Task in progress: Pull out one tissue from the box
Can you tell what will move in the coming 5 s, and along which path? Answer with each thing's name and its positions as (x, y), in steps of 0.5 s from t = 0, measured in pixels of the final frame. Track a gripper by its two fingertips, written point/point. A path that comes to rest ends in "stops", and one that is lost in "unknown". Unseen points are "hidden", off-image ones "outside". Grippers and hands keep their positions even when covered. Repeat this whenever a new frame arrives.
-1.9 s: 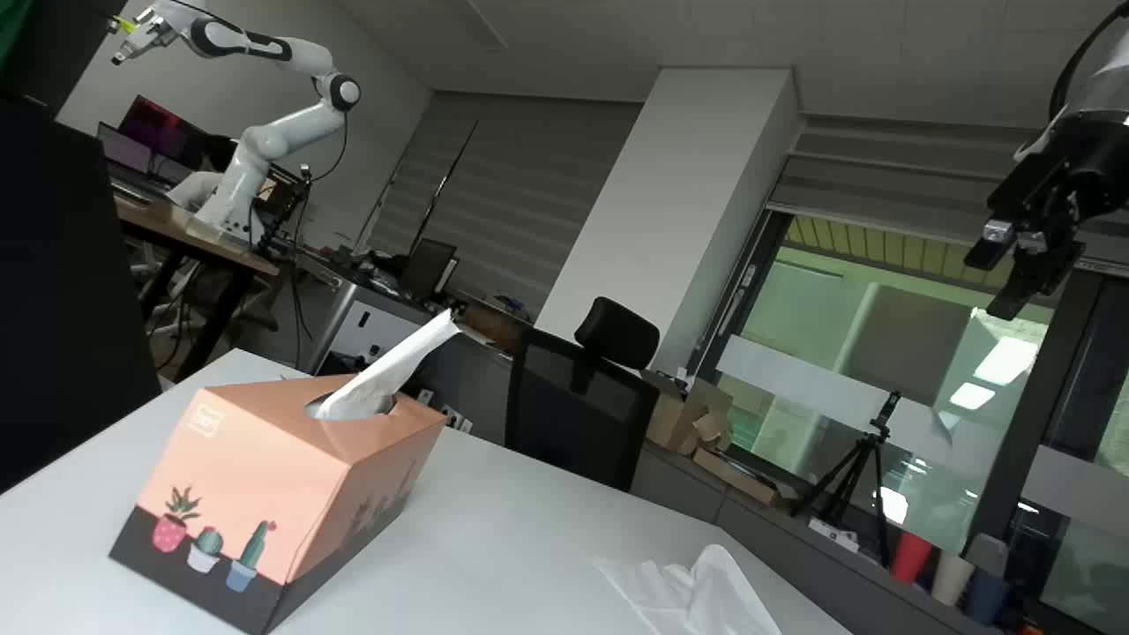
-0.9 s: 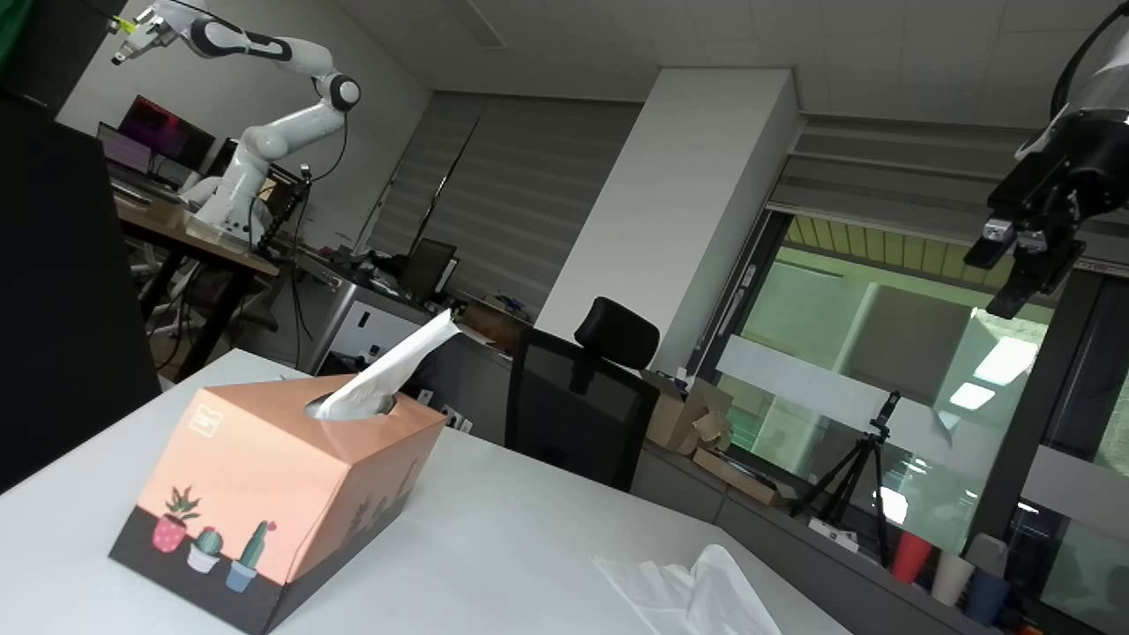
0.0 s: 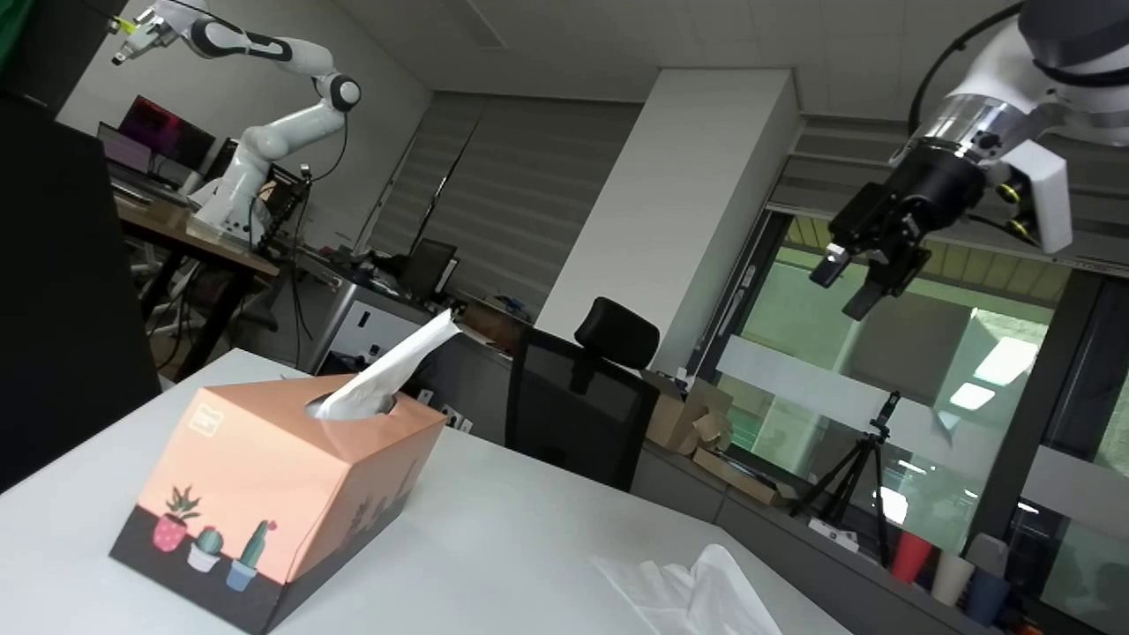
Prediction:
gripper: (849, 313)/(820, 284) (762, 305)/(726, 276) (767, 305)/(731, 276) (767, 305)/(731, 276) (759, 316)/(714, 286) (686, 324)/(638, 287) (576, 318)/(527, 277) (541, 305)/(492, 262) (542, 305)/(493, 262) (518, 326)/(469, 279) (477, 333)/(432, 280)

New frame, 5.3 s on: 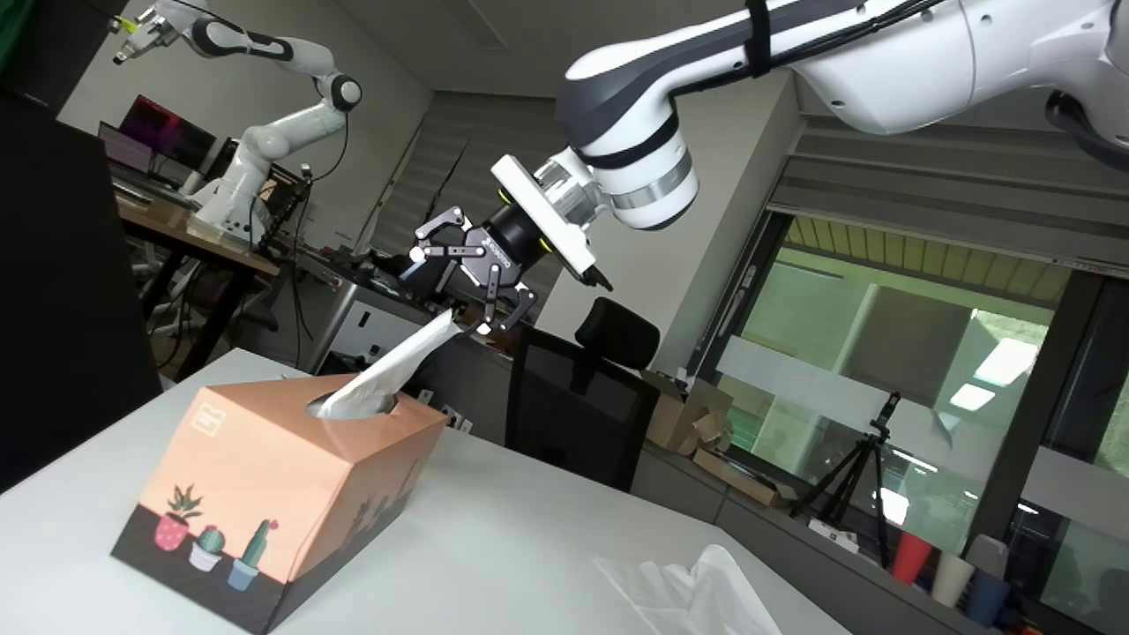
white tissue: (379, 376) (378, 375) (378, 374) (400, 356) (470, 320) (544, 329) (617, 395) (695, 501) (735, 547) (726, 581) (727, 595)
peach tissue box with cactus print: (277, 497) (277, 497) (277, 497) (289, 491) (321, 473) stops
gripper: (455, 340)/(404, 284) (450, 341)/(402, 294) (425, 335)/(407, 317) (439, 303)/(438, 302) (511, 248)/(510, 248) (577, 268)/(577, 268) (666, 350)/(665, 350) (729, 437)/(728, 437) (790, 521)/(776, 513) (802, 497)/(762, 473) (766, 403)/(721, 371)

